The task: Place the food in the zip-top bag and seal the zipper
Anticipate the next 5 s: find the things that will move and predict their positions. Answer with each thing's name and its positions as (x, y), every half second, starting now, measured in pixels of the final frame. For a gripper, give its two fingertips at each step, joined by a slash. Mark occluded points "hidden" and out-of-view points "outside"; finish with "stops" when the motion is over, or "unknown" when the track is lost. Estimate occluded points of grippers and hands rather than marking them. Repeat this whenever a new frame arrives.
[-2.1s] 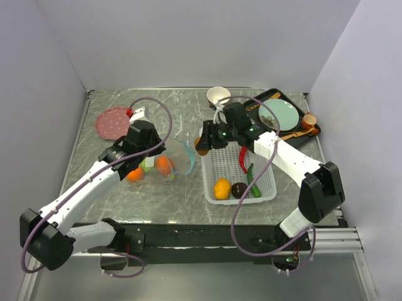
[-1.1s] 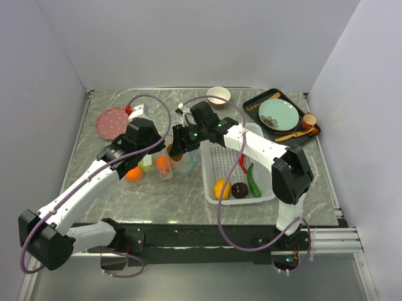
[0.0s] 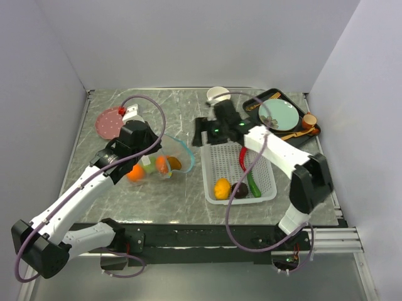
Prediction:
red chili pepper: (243, 157) (243, 157) (243, 157) (241, 157) (239, 156) (237, 155) (231, 153) (230, 161) stops
robot's right gripper: (193, 144)/(210, 142) (225, 148)/(242, 148) (234, 157)/(246, 157) (236, 160)/(242, 160) (236, 162)/(240, 162) (235, 162)/(238, 161) (229, 160)/(232, 159) (228, 170)/(231, 169) (219, 166)/(231, 164) (222, 161)/(229, 161) (223, 164)/(231, 165)

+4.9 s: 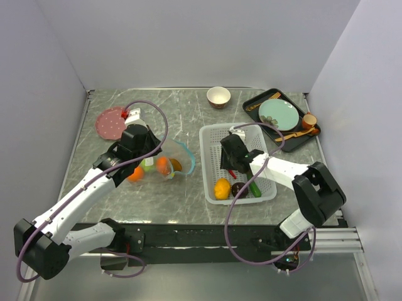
red chili pepper: (229, 163) (229, 161) (228, 150) (207, 160) (193, 170) (185, 167) (182, 160) (177, 154) (171, 151) (164, 155) (160, 160)
robot's left gripper: (159, 142)/(160, 142) (159, 142)/(160, 142) (159, 142)/(160, 142) (160, 142)/(161, 142) (161, 143)/(162, 143) (165, 146)/(165, 146) (167, 147)/(168, 147) (169, 148)/(170, 148) (170, 148)/(171, 148) (169, 147)/(170, 147) (163, 144)/(164, 144)
robot's right gripper: (223, 163)/(231, 164) (227, 166)/(230, 167) (225, 155)/(228, 155) (205, 165)/(207, 164) (195, 182)/(197, 180) (186, 174)/(188, 173) (181, 168)/(183, 167) (176, 160)/(179, 160) (167, 155)/(169, 156) (162, 162)/(164, 162) (159, 161)/(168, 162)

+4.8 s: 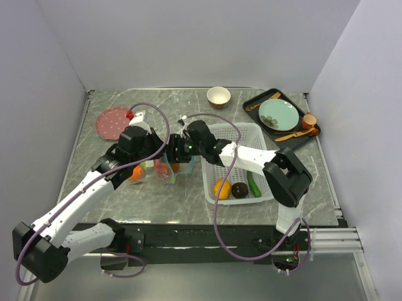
green chili pepper: (253, 181) (253, 181) (253, 181) (253, 181) (253, 181) (250, 181) (244, 173) (239, 166) (235, 162) stops
robot's right gripper: (159, 161)/(168, 162) (165, 156)/(177, 155) (206, 157)/(222, 160) (242, 162)/(255, 167) (245, 170)/(255, 174) (246, 173)/(252, 175) (242, 166)/(246, 167) (233, 155)/(237, 155) (226, 153)/(240, 156) (231, 164)/(244, 166) (232, 168)/(240, 169)

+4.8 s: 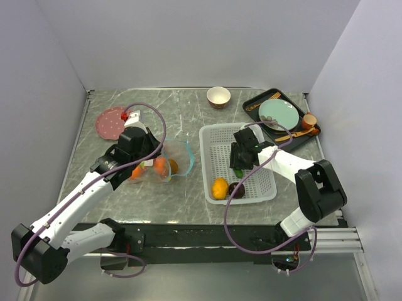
green chili pepper: (235, 162) (236, 163) (236, 157) (219, 153) (201, 160) (191, 165) (184, 165) (178, 164) (175, 157) (170, 155) (165, 160)
robot's right gripper: (232, 166)/(241, 167) (233, 171)/(239, 171) (232, 164)/(238, 165) (216, 156)/(221, 156) (197, 171)/(202, 169) (191, 175)/(195, 173) (181, 176)/(185, 175) (177, 173)/(182, 171) (175, 163)/(180, 162) (166, 160)/(171, 160) (159, 163)/(164, 163)

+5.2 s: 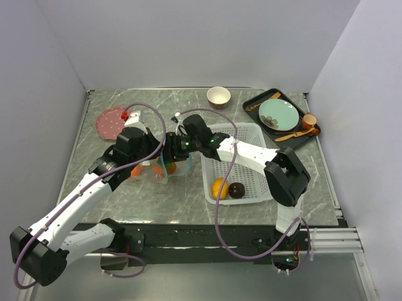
green chili pepper: (163, 162) (161, 172) stops
dark purple round fruit: (236, 190) (236, 190) (236, 190) (236, 190) (240, 192) (237, 185) (232, 166) (229, 164) stops
robot's right gripper: (158, 162)/(164, 161) (163, 161)/(175, 160) (209, 153)/(227, 154) (233, 176)/(254, 181) (233, 187)/(250, 190) (233, 182)/(247, 184) (227, 161)/(240, 163) (223, 159)/(239, 162) stops

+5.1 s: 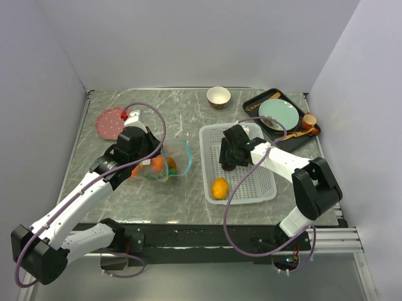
dark purple round fruit: (228, 164) (227, 164) (227, 162) (224, 159) (218, 157) (201, 159) (186, 158) (172, 156) (162, 159) (157, 161) (153, 166)
robot's right gripper: (223, 161)/(237, 163) (223, 162)/(235, 163) (223, 160)/(235, 162) (223, 158)/(234, 160) (215, 154)/(226, 157) (201, 153)/(210, 155) (184, 157)/(193, 158) (171, 157)/(181, 158) (160, 158)/(170, 158) (157, 158)/(172, 158) (169, 152)/(187, 153)

